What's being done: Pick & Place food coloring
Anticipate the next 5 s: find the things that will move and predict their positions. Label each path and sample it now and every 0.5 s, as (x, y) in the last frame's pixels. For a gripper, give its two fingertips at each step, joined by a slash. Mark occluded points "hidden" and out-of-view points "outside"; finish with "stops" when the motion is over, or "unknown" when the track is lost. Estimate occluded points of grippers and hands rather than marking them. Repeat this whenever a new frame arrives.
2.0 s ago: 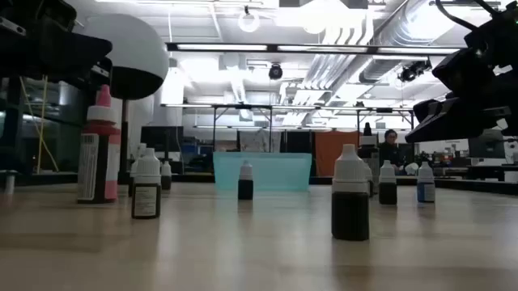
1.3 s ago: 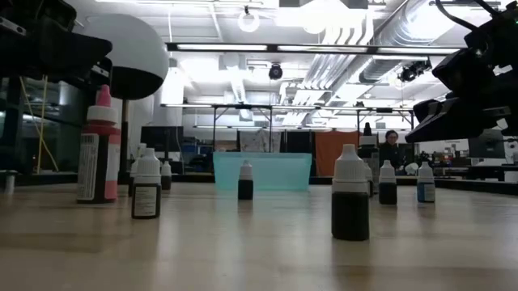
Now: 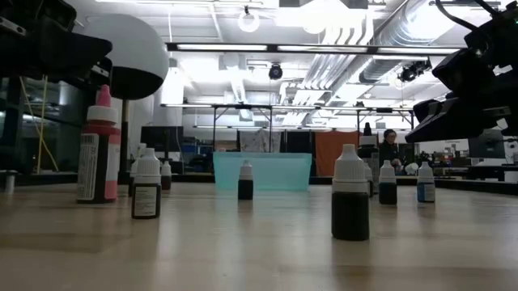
robot's right gripper: (408, 141)/(408, 141) (408, 141)/(408, 141) (408, 141)/(408, 141) (395, 112)/(395, 112) (414, 65)/(414, 65) (486, 8)/(486, 8) outside outside outside outside outside

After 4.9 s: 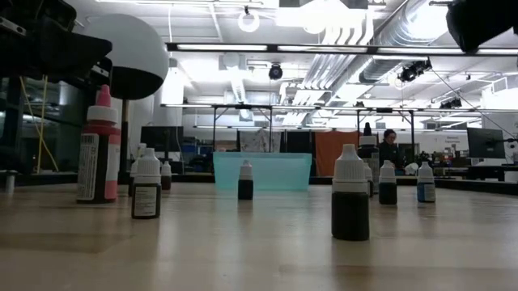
large purple-capped food coloring bottle: hidden hidden hidden hidden (464, 43) (340, 12) (287, 20) (271, 69) (268, 108) (277, 133) (287, 159)
robot's right gripper: outside outside outside outside outside outside (304, 8)/(306, 13) (275, 54)/(277, 55) (272, 115)/(275, 116) (286, 133)/(291, 134) (285, 147)/(291, 149)

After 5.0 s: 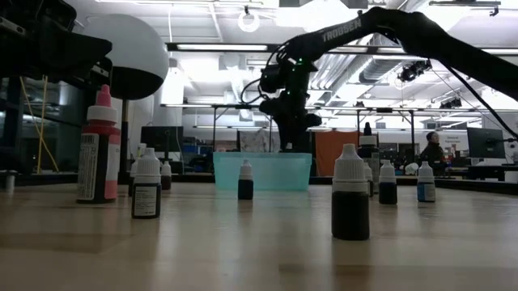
large black-capped food coloring bottle: (368, 159) (368, 159) (368, 159) (368, 159) (368, 159) (368, 159) (368, 159) (368, 159) (368, 159) (368, 159) (366, 144)
robot's right gripper: (285, 147)/(291, 149) (286, 151)/(293, 152) (283, 151)/(292, 152) (288, 125)/(297, 128) (337, 84)/(339, 91) (415, 104)/(405, 109) (402, 120)/(387, 124) (381, 137)/(367, 141) (375, 147)/(362, 150) (372, 148)/(364, 150) (373, 136)/(367, 138)

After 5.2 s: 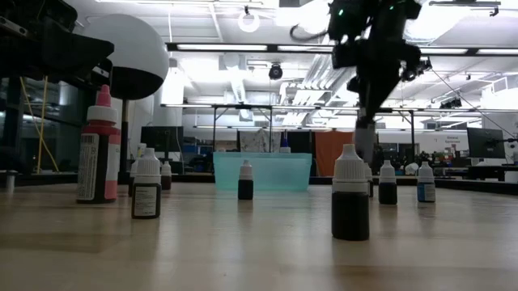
large black-capped food coloring bottle: (365, 133) (327, 84) (294, 72) (271, 84) (263, 129) (282, 157) (291, 160) stops
robot's right gripper: (369, 118)/(365, 121) (334, 68)/(334, 73) (291, 36)/(295, 42) (269, 75)/(275, 78) (265, 115)/(271, 118) (281, 140)/(288, 141) (290, 147)/(296, 148) (293, 154)/(298, 154) (290, 151)/(298, 151) (293, 115)/(301, 117) (304, 60)/(307, 70)

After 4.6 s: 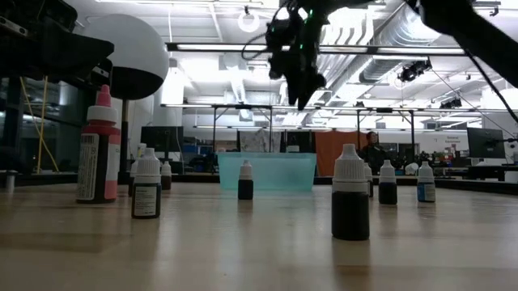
robot's right gripper: (294, 105)/(301, 109) (307, 43)/(308, 54) outside outside outside outside outside outside outside outside outside

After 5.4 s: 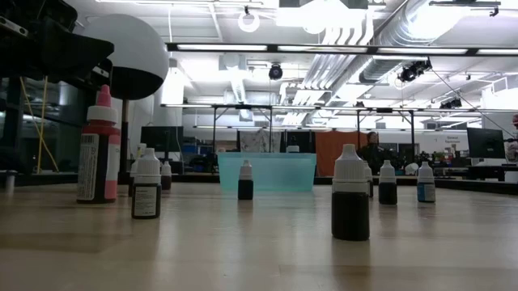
small white-capped food coloring bottle: hidden hidden hidden hidden hidden hidden hidden (246, 48) (267, 118) hidden hidden
robot's right gripper: outside outside outside outside outside outside outside (237, 46)/(239, 48) (269, 120)/(270, 120) (278, 156)/(280, 156) (286, 157)/(288, 157)

